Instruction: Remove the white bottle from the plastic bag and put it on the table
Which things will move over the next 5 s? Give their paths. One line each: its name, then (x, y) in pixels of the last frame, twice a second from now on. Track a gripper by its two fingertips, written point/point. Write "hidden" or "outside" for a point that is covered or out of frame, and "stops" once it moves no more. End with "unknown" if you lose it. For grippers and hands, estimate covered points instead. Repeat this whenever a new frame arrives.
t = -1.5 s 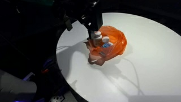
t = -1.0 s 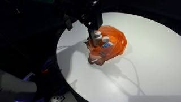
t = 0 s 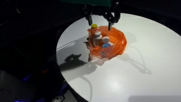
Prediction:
gripper: (109, 30)/(91, 25) (110, 30)/(94, 26) (106, 34)/(91, 29) (106, 39)/(92, 34) (106, 41)/(92, 37) (105, 40)/(91, 37) (106, 37)/(93, 35) (107, 35)/(94, 33) (108, 35)/(95, 32) (108, 34)/(94, 32) (109, 35)/(96, 33)

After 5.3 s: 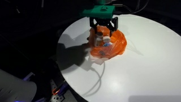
white bottle with orange label: (99, 39) (99, 38) (100, 36) (100, 33) (91, 22) (84, 20) (84, 27) (85, 30) (87, 34) (88, 36) (88, 36)
blue and white box: (106, 48) (108, 47) (110, 47) (111, 47) stops
gripper: (110, 36)/(97, 34) (108, 38)/(99, 36) (106, 37)/(100, 35) (104, 28)/(97, 28) (94, 16)/(87, 17) (87, 15)/(80, 15) (87, 22)/(81, 22) (90, 27)/(84, 27) (91, 30)/(85, 30) (94, 28)/(82, 28) (94, 27)/(81, 25)

